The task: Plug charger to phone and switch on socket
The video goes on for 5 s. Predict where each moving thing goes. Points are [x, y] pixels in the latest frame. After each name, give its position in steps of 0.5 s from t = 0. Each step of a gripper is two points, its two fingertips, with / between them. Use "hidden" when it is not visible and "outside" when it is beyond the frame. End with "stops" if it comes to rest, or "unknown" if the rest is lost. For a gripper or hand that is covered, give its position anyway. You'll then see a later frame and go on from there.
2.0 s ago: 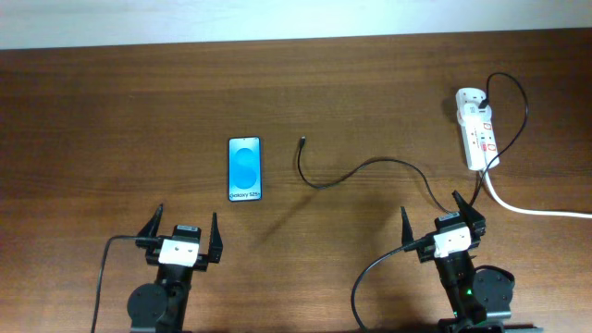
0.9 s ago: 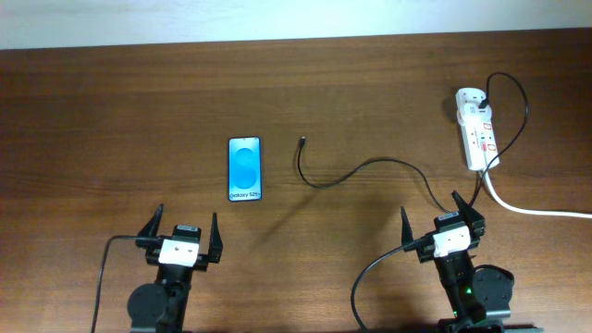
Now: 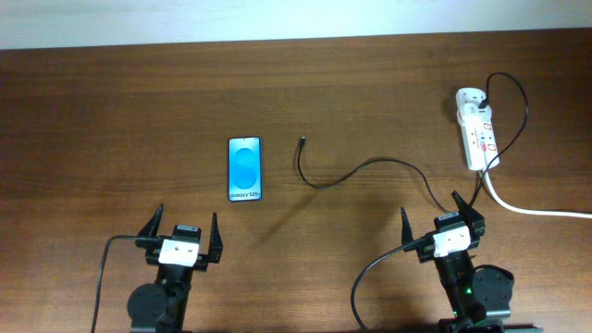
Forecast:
robot's left gripper: [162, 208]/[212, 215] [162, 208]/[212, 215] [162, 208]/[212, 215] [162, 208]/[212, 215] [162, 208]/[212, 215] [162, 208]/[212, 215] [162, 208]/[212, 215] [162, 208]/[212, 215] [162, 208]/[212, 215] [163, 206]/[214, 214] [172, 196]/[223, 210]

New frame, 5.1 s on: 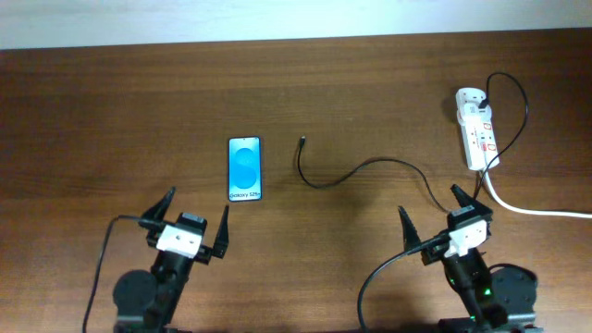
blue Galaxy smartphone: [245, 168] [245, 168] [245, 168] [245, 168] [245, 168] [245, 168] [245, 168] [245, 168] [245, 158] [253, 155] [266, 161]
robot's left gripper: [173, 190]/[224, 205] [186, 142]/[232, 163] [200, 131]/[240, 142] [209, 149]/[251, 150] [220, 149]/[260, 151] [223, 162]/[262, 165] [226, 166]/[262, 165] [230, 169]/[259, 167] [230, 164]/[259, 162] [235, 141]/[265, 138] [256, 159]/[283, 144]
robot's right gripper: [402, 206]/[451, 186] [395, 191]/[441, 169] [379, 167]/[416, 152] [366, 162]/[397, 152] [364, 163]/[395, 154] [363, 164]/[393, 156] [363, 163]/[394, 156] [363, 163]/[394, 156] [363, 163]/[394, 156] [363, 163]/[394, 156] [366, 155]/[398, 154]

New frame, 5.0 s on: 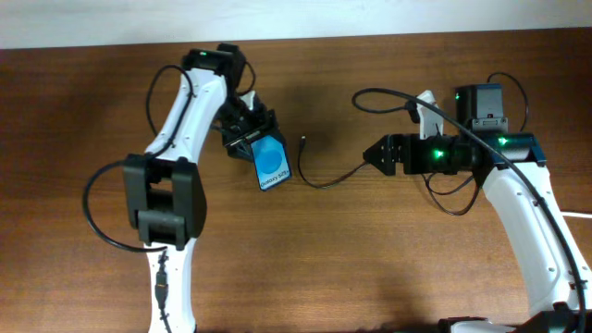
blue Galaxy smartphone: [266, 161] [280, 144] [290, 130] [289, 127] [285, 136] [290, 144] [299, 145] [302, 145] [306, 145] stops
robot's left gripper: [256, 159]/[283, 144] [275, 151]/[290, 122] [287, 141]/[295, 106] [286, 141]/[294, 107] [270, 152]/[281, 122] [281, 158]/[294, 129] [291, 159]/[305, 130] [300, 160]/[314, 130] stops
robot's right gripper: [366, 155]/[398, 154] [366, 154]/[399, 154] [366, 151]/[399, 152] [366, 150]/[399, 152] [338, 141]/[366, 147] [324, 140]/[348, 150] [314, 142]/[334, 153] [309, 144]/[324, 152] [313, 144]/[319, 148] stops

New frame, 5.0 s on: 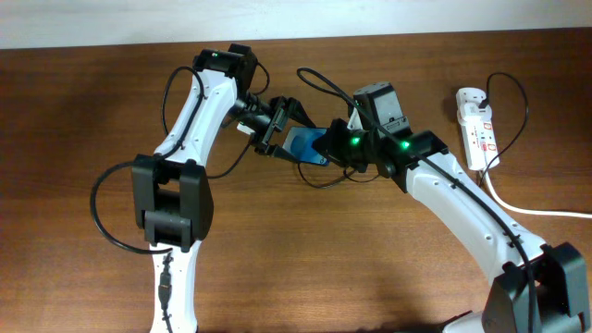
blue Galaxy smartphone: [307, 145] [306, 144] [342, 141] [378, 140] [380, 133] [342, 114] [338, 86] stops
robot's left gripper: [301, 159]/[314, 129] [295, 160]/[315, 120] [303, 130]/[327, 100] [293, 116]/[312, 94] [300, 113]/[315, 92] [305, 106]/[317, 85] [312, 106]/[322, 87] [322, 98]/[332, 79] [325, 94]/[331, 85] [330, 84]/[330, 84] [332, 80]/[332, 80]
robot's right gripper: [316, 146]/[316, 146] [319, 144]/[319, 144] [347, 138]/[348, 139] [402, 140]/[402, 140] [398, 135]/[398, 136] [347, 119]/[347, 119] [344, 95]/[344, 95] stops

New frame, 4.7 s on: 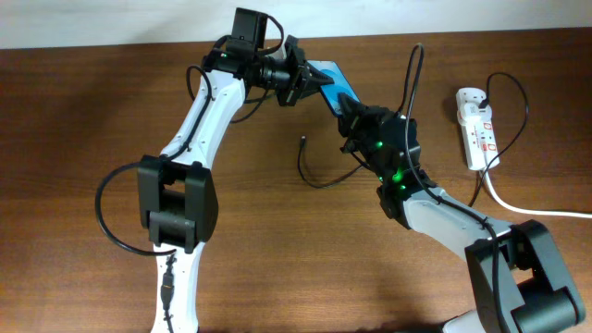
blue Galaxy smartphone: [335, 88] [335, 87] [325, 86] [288, 90] [255, 92] [238, 88] [225, 84] [229, 85] [232, 86] [236, 86] [248, 87]
black charger cable: [418, 168] [418, 168] [418, 168] [418, 168] [418, 168] [418, 168] [418, 168] [418, 167] [417, 165] [419, 162] [427, 159]
robot's left gripper: [331, 82]/[331, 82] [332, 81]/[333, 80] [318, 79]/[318, 79] [268, 97]/[268, 97] [239, 83]/[239, 83] [221, 79]/[221, 79] [221, 79]/[221, 79] [221, 79]/[221, 78] [222, 79]/[222, 79] [235, 81]/[235, 80] [245, 80]/[245, 80]
robot's right gripper: [340, 98]/[340, 98] [343, 92]/[339, 100] [358, 91]/[357, 104] [355, 115]/[364, 128] [337, 119]/[353, 126] [299, 134]/[311, 137] [296, 148]/[307, 151] [293, 148]/[297, 150] [299, 146]/[300, 146] [301, 121]/[301, 121] [320, 119]/[320, 119]

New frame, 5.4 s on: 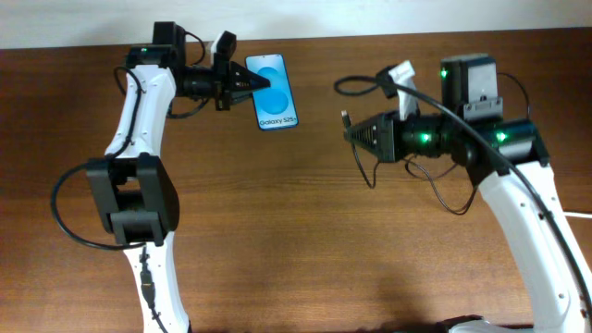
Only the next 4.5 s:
blue Galaxy smartphone: [272, 92] [285, 97] [287, 96] [289, 94] [287, 95] [289, 96] [295, 98] stops
black charger cable: [438, 163] [428, 168] [422, 170] stops
robot's left gripper: [269, 84]/[269, 84] [284, 89]/[284, 89] [284, 89]/[284, 89] [287, 87]/[287, 87] [296, 91]/[296, 90] [288, 88]/[288, 88] [291, 89]/[291, 89] [295, 91]/[295, 91] stops
robot's right gripper: [347, 135]/[347, 134] [323, 153]/[324, 153] [298, 165]/[298, 165] [298, 161]/[298, 161] stops

